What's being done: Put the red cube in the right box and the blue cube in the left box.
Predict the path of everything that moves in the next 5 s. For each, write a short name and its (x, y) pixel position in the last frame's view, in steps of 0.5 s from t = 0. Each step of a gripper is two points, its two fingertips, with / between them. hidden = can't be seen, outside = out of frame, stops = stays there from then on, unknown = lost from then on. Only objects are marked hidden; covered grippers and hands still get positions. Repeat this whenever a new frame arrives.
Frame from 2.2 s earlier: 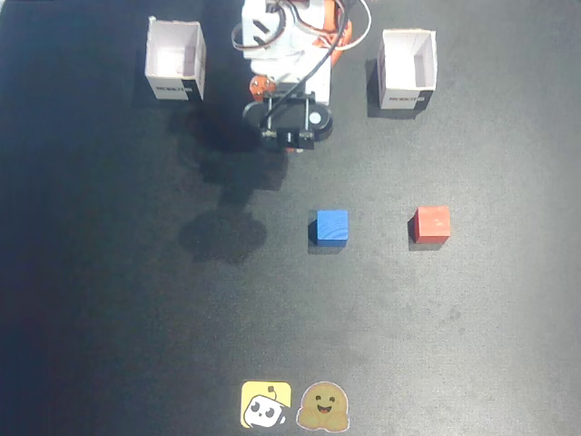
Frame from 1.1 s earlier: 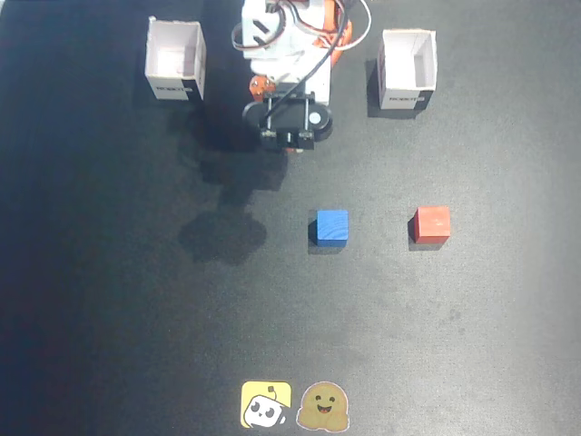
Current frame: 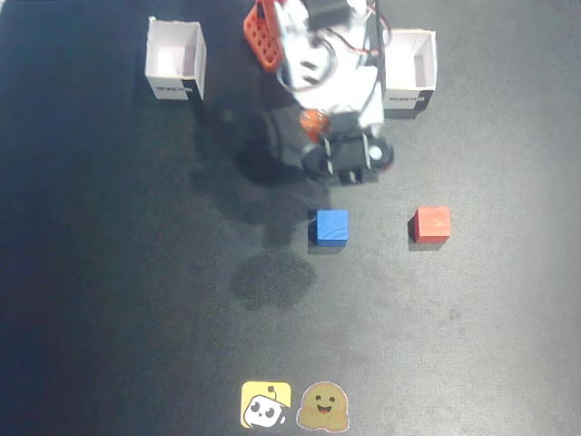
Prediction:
red cube: (432, 224) (432, 224) hidden (432, 224) (432, 224) (432, 224) (384, 220) (311, 205) (210, 152) (158, 97) (149, 58)
gripper: (353, 170)/(343, 171) (395, 193)/(373, 196) (430, 208)/(398, 212) (453, 224)/(418, 228) (452, 223)/(416, 226) (453, 231)/(420, 233) (425, 235)/(398, 236) (338, 230)/(309, 227) (227, 178)/(201, 166) (168, 115)/(146, 97) (150, 66)/(133, 44)

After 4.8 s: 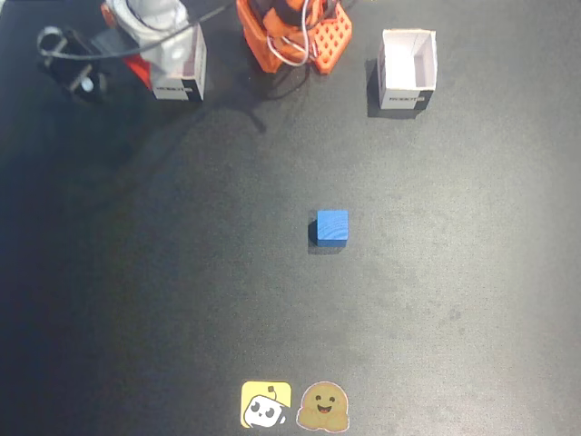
red cube: (146, 64) (154, 49) (162, 34) (174, 59) stops
gripper: (154, 84)/(134, 64) (155, 50)/(143, 26) (159, 49)/(151, 25) (161, 50)/(154, 32) (173, 92)/(173, 92) (237, 121)/(237, 121) (293, 138)/(293, 138) (304, 150)/(304, 150) (314, 158)/(314, 158) (331, 188)/(331, 188) (342, 228)/(323, 229)

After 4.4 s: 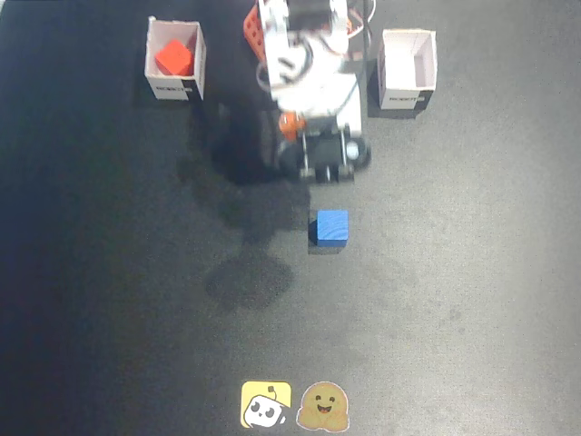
blue cube: (332, 228) (332, 228) (332, 228) (332, 228) (332, 226) (335, 219) (351, 188) (378, 148) (404, 109) (410, 89) (415, 70)
gripper: (329, 179)/(329, 179) (338, 224)/(324, 224) (349, 233)/(319, 235) (349, 241)/(318, 242) (347, 238)/(317, 239) (345, 229)/(320, 229) (356, 205)/(331, 205) (387, 155)/(362, 160) (415, 94)/(392, 104) (412, 54)/(391, 67) (420, 60)/(400, 75)

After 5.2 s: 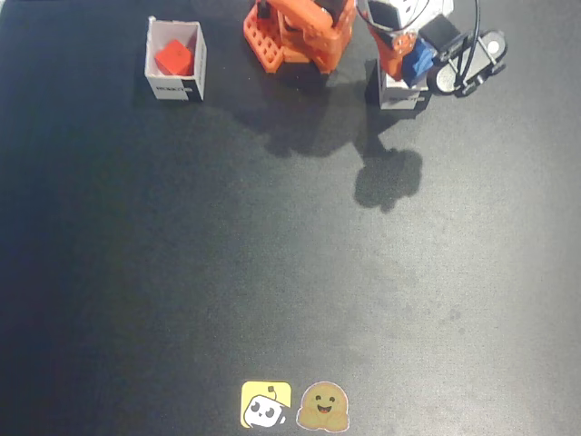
blue cube: (418, 63) (421, 55) (424, 48) (421, 57) (413, 77) stops
gripper: (421, 61)/(400, 75) (416, 58)/(397, 74) (423, 46)/(407, 64) (424, 41)/(407, 62) (424, 43)/(416, 53) (414, 82)/(414, 82) (366, 130)/(366, 130) (299, 148)/(299, 148) (293, 156)/(293, 156) (293, 149)/(293, 149) (293, 149)/(293, 149)

